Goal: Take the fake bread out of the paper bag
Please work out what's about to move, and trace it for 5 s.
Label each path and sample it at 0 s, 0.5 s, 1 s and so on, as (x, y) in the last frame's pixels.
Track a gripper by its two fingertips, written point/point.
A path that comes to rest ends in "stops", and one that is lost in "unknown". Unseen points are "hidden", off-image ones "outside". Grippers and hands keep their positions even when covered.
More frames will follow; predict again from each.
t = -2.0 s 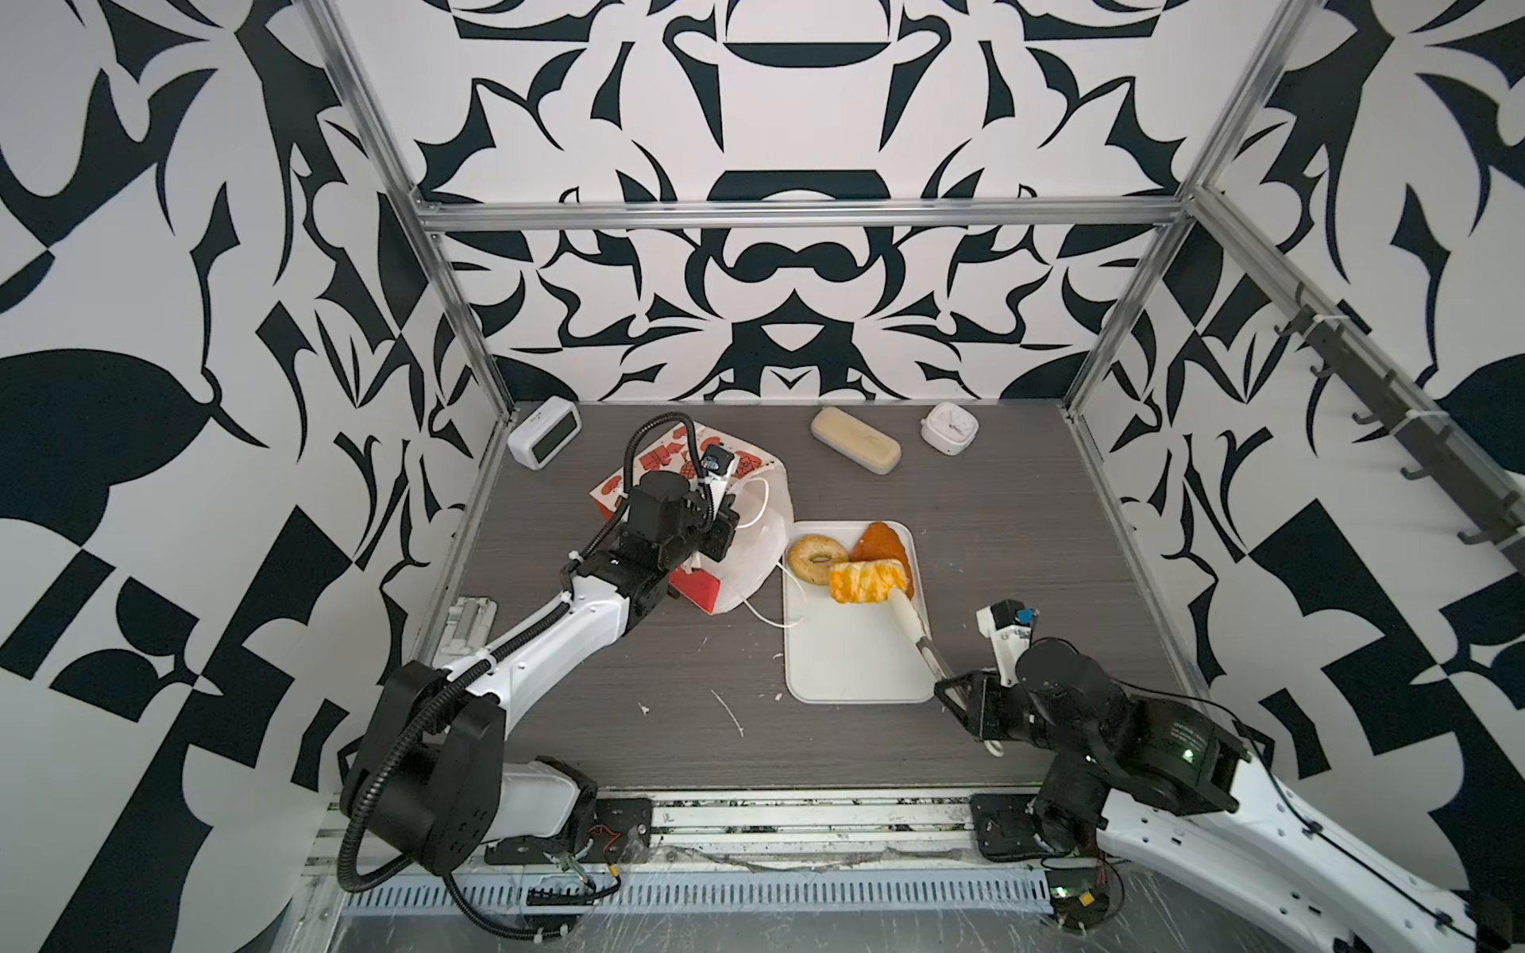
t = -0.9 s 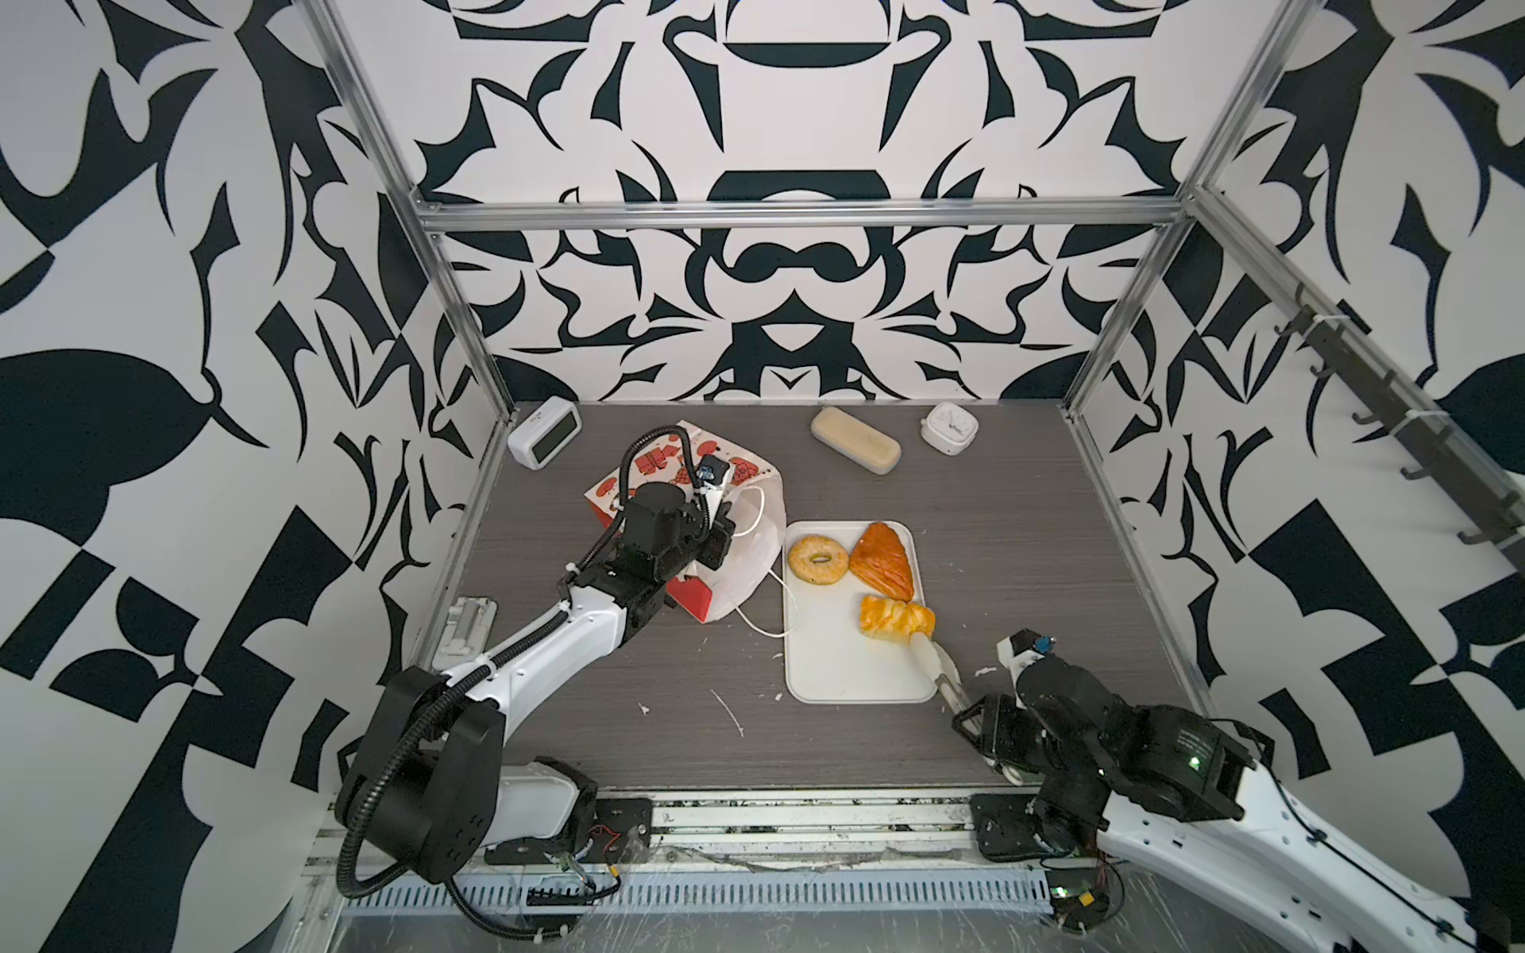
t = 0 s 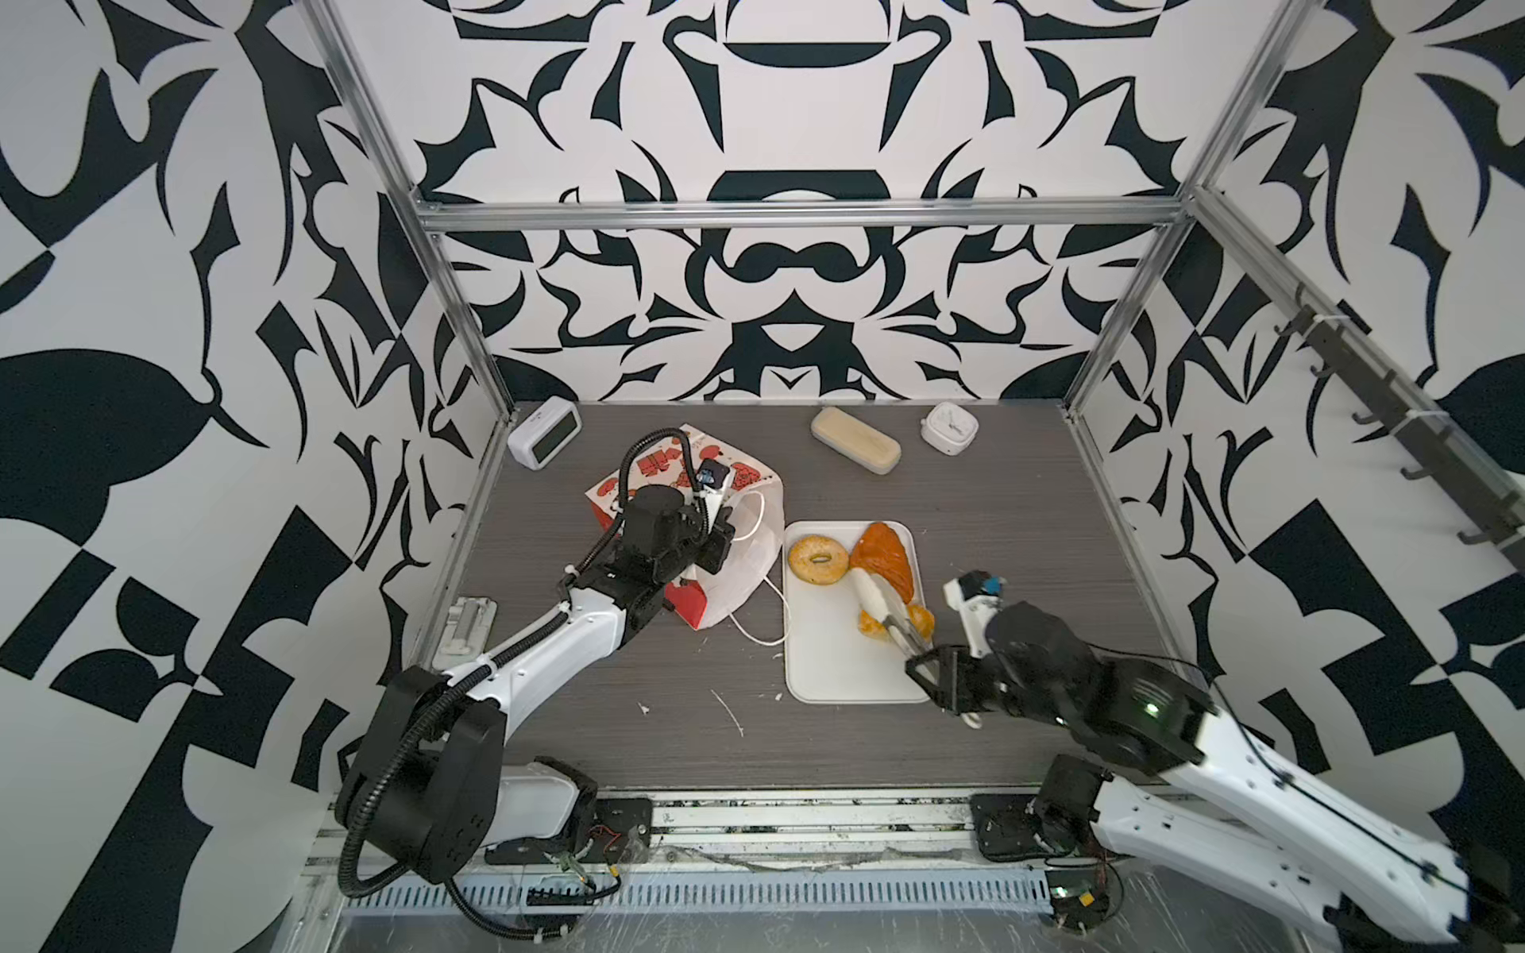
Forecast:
white-tipped metal tongs: (913, 643) (777, 612) (743, 600) (739, 583) (734, 579) (729, 574) (734, 575) (744, 579) (745, 579) (738, 576) (727, 572)
robot's right gripper: (905, 668)/(924, 668) (784, 639)/(800, 633) (736, 610)/(754, 603) (735, 598)/(754, 595) (724, 594)/(742, 593) (714, 593)/(730, 593) (723, 592)/(733, 592) (745, 589)/(755, 589) (740, 597)/(755, 597) (731, 596)/(744, 597) (721, 592)/(735, 595)

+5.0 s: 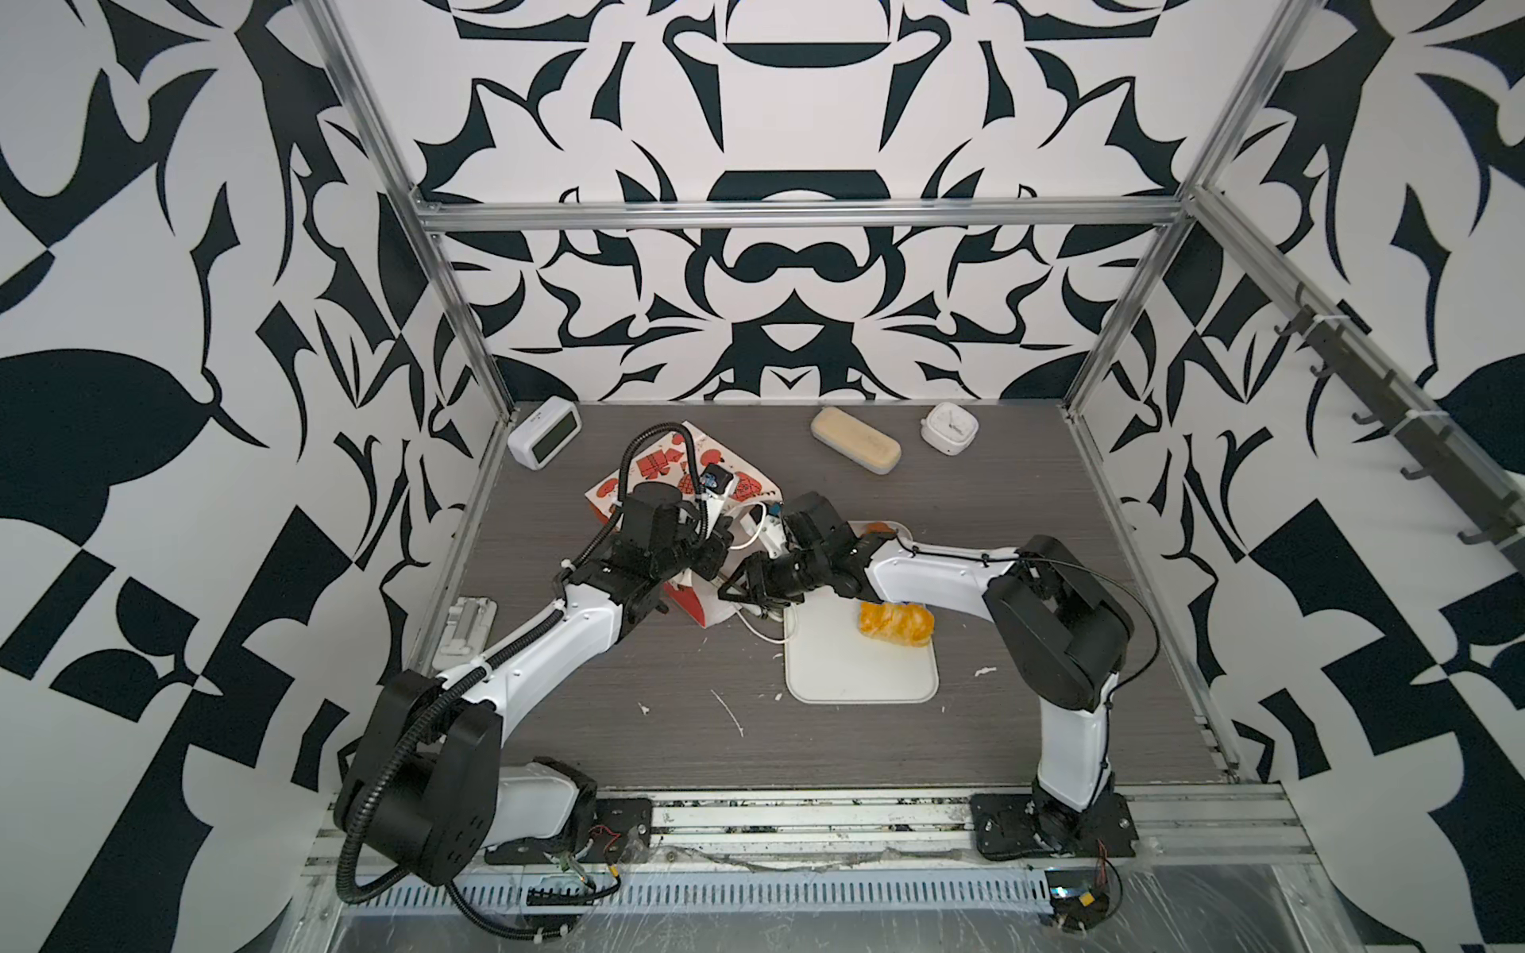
long striped croissant: hidden hidden hidden (742, 527) (752, 537) (786, 579) (834, 627) (859, 653) (869, 667) (851, 658) (831, 645)
white-tipped metal tongs: (727, 572) (737, 574) (757, 578) (785, 585) (814, 602) (863, 648) (915, 698) (936, 719) (940, 725) (913, 703) (888, 677)
robot's right gripper: (721, 592)/(735, 595) (721, 591)/(730, 593) (751, 593)/(760, 594) (784, 603)/(793, 605) (817, 618)/(825, 619) (865, 664)/(873, 663) (916, 717)/(925, 718) (950, 744)/(961, 746) (944, 752)/(957, 754) (911, 722)/(924, 723) (886, 695)/(901, 695)

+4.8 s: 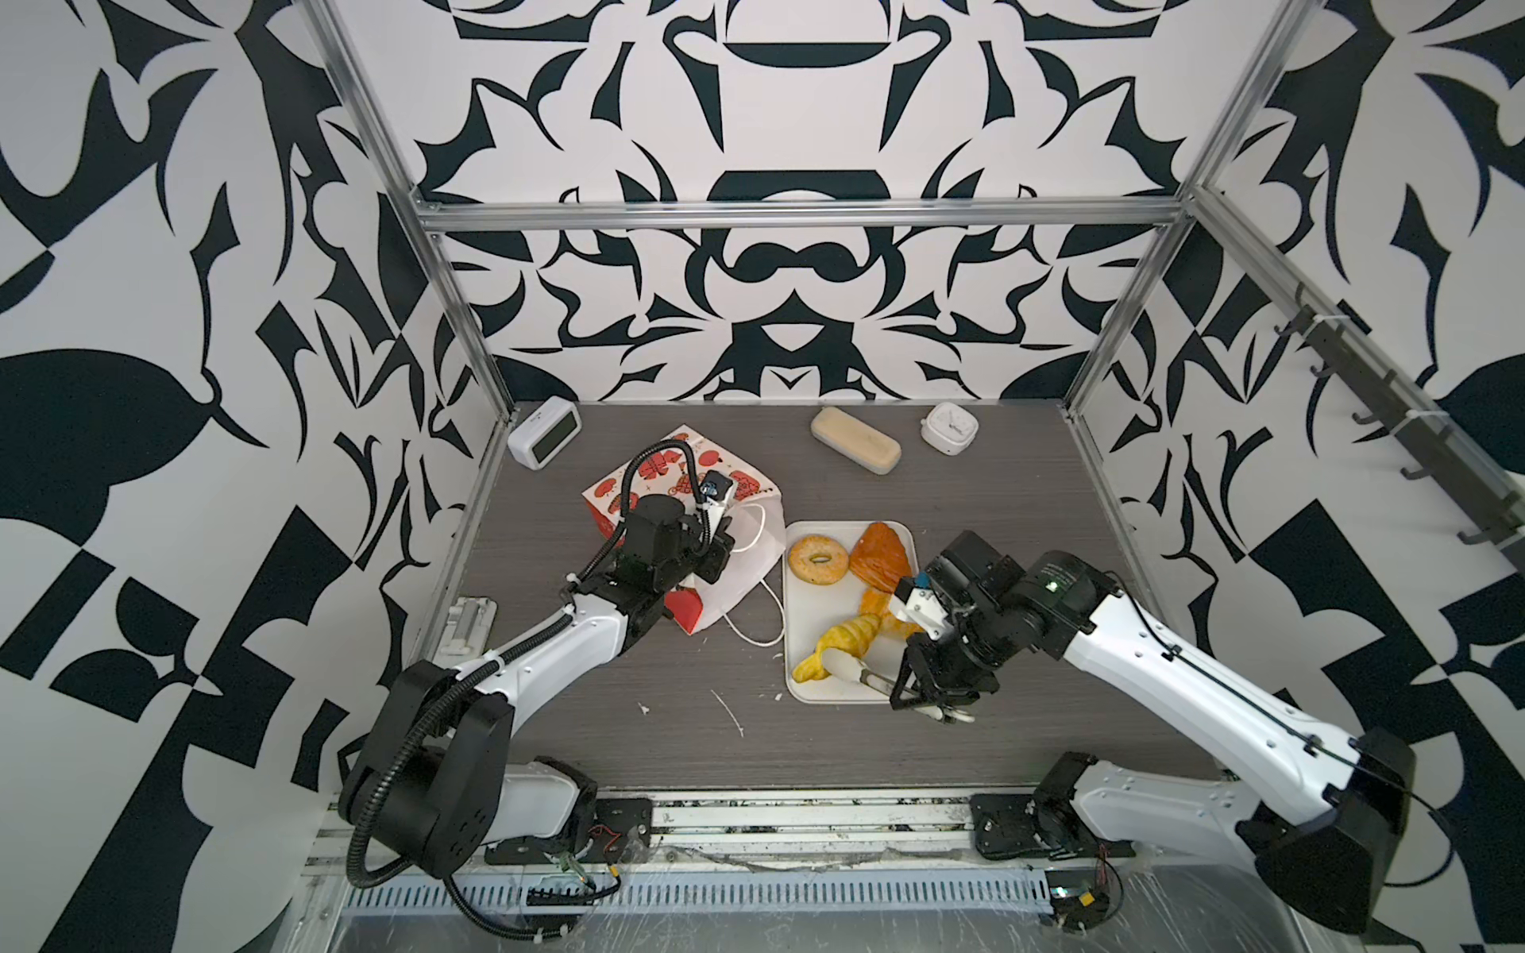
red and white paper bag: (689, 527) (689, 526) (688, 524) (677, 521) (664, 515) (662, 515) stops
white-tipped metal tongs: (893, 684) (878, 662) (902, 620) (911, 632) (904, 657) (895, 666) (883, 663) (884, 654) (882, 648) (889, 634) (899, 648)
robot's left gripper: (727, 519)/(728, 519) (728, 520)/(729, 521) (725, 518)/(726, 518) (711, 513)/(713, 514) (698, 505)/(700, 506) (700, 505)/(701, 506) (696, 500)/(697, 500) stops
robot's right gripper: (893, 703)/(907, 703) (878, 681)/(894, 680) (906, 641)/(922, 633) (925, 659)/(938, 639) (924, 668)/(935, 632) (919, 673)/(927, 636) (908, 670)/(915, 636) (910, 662)/(916, 637) (902, 662)/(907, 641) (902, 653)/(912, 638) (900, 672)/(914, 666)

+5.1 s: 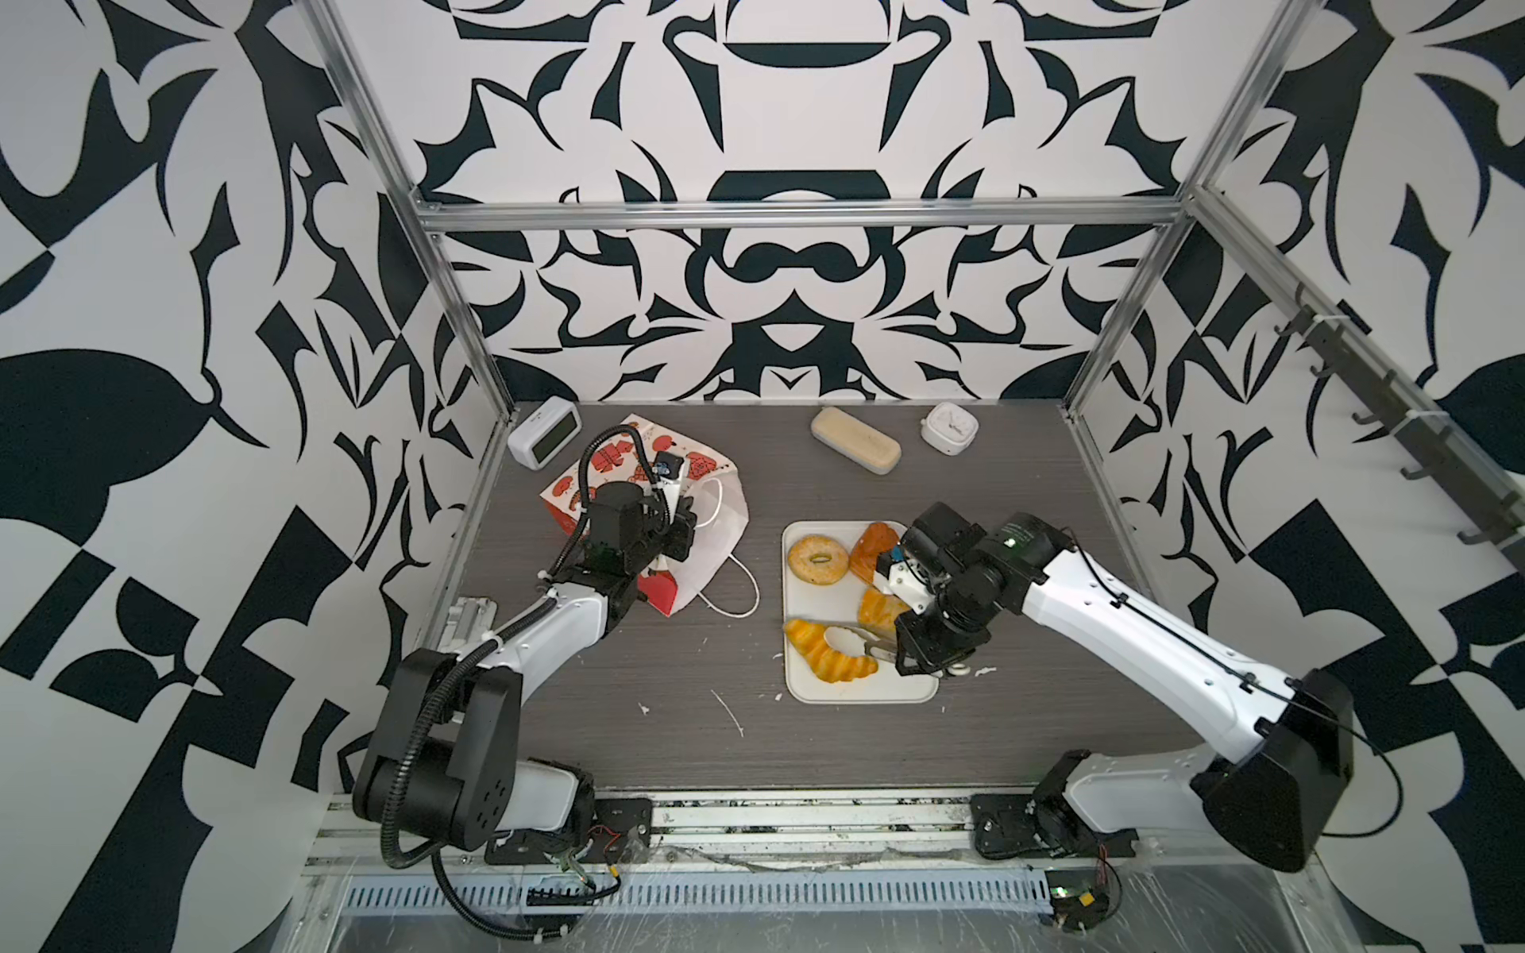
long striped croissant: (829, 653) (832, 643) (829, 639) (829, 639) (829, 637) (829, 631) (835, 618) stops
white-tipped metal tongs: (901, 650) (898, 643) (886, 636) (896, 612) (888, 645) (870, 665) (872, 650) (863, 633) (837, 610) (770, 579) (734, 568)
robot's right gripper: (901, 670)/(915, 664) (898, 661)/(914, 657) (890, 653)/(916, 648) (897, 630)/(914, 627) (889, 675)/(899, 673) (874, 680)/(883, 678) (877, 671)/(887, 668) (870, 647)/(880, 645) (852, 625)/(860, 623) (781, 592)/(789, 589) (740, 583)/(748, 581)

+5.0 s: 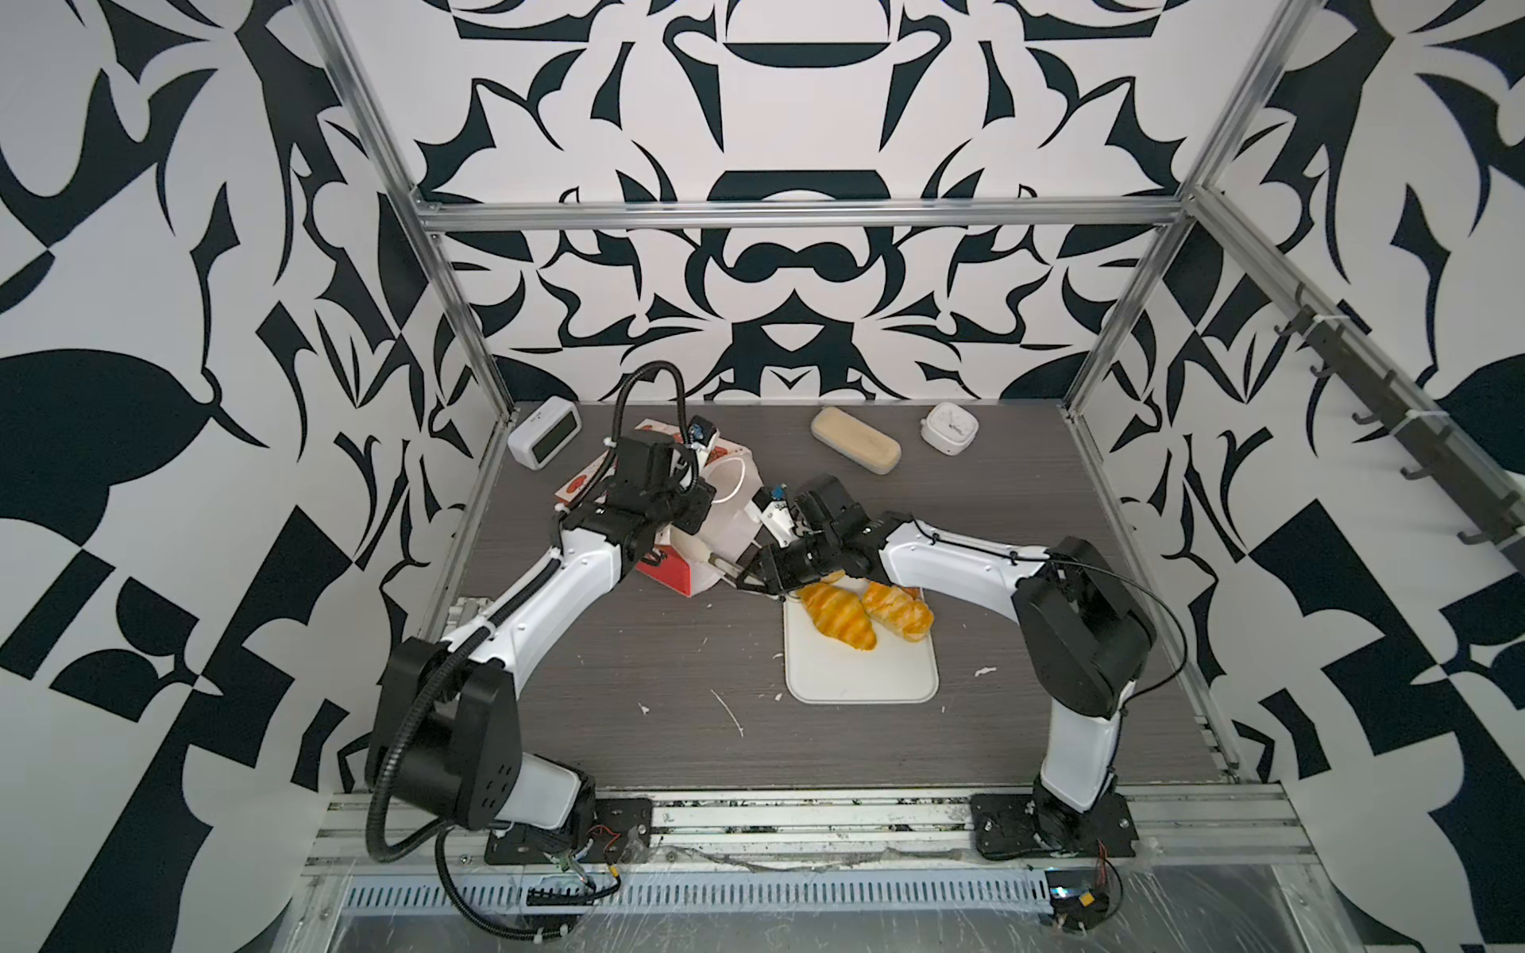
white-tipped metal tongs: (732, 567) (717, 550) (708, 534) (710, 534) (724, 555) (725, 565) (726, 576) (719, 576) (704, 566) (698, 566) (717, 580)
robot's left gripper: (701, 481)/(702, 482) (725, 471)/(726, 472) (733, 452)/(734, 453) (734, 457)/(735, 459) (721, 491)/(723, 492) (709, 520)/(710, 521) stops
robot's right gripper: (738, 583)/(746, 581) (709, 566)/(715, 568) (694, 544)/(698, 548) (693, 545)/(697, 549) (723, 573)/(731, 573) (732, 608)/(742, 605) (741, 593)/(752, 590) (708, 591)/(726, 587) (693, 583)/(712, 580) (687, 590)/(700, 588) (706, 599)/(715, 598)

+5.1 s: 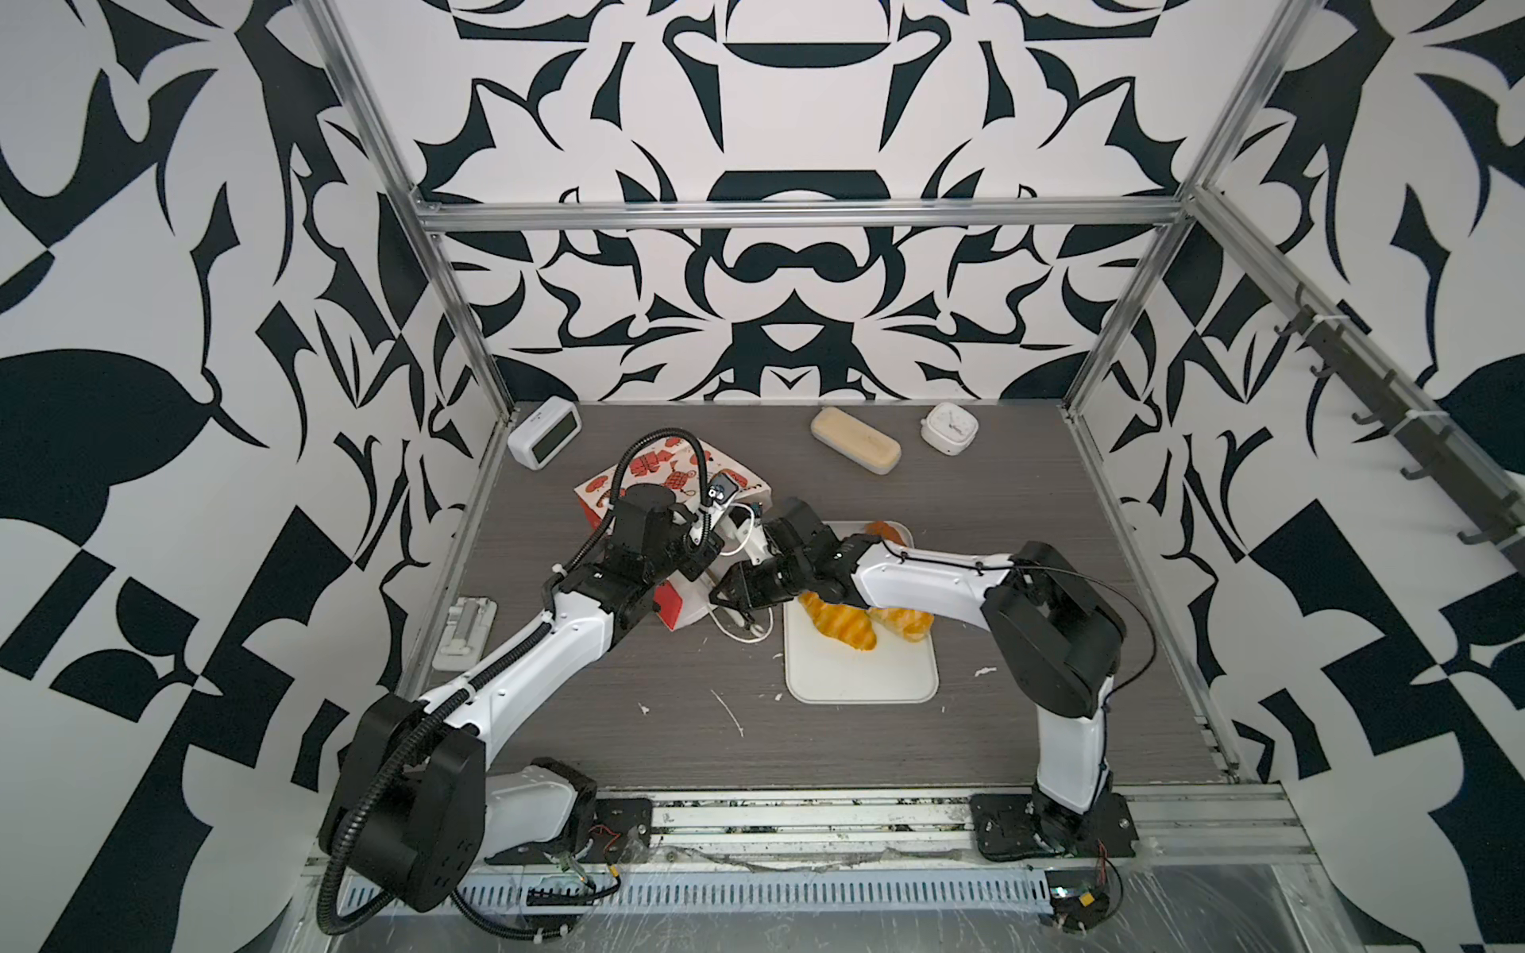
small round striped bun: hidden hidden (710, 558) (734, 572) (759, 586) (787, 608) (813, 636) (827, 650) (836, 665) stops
white-tipped metal tongs: (720, 581) (743, 591) (774, 605) (808, 625) (842, 645) (875, 670) (901, 698) (913, 710) (927, 722) (938, 707) (948, 689)
robot's right gripper: (711, 599)/(720, 597) (737, 605)/(746, 603) (776, 627)/(786, 623) (799, 640)/(808, 635) (835, 655)/(844, 649) (881, 699)/(889, 692) (905, 726)/(914, 720) (914, 737)/(924, 733) (928, 749)/(944, 744) (934, 738)/(953, 732) (953, 700)/(974, 696)

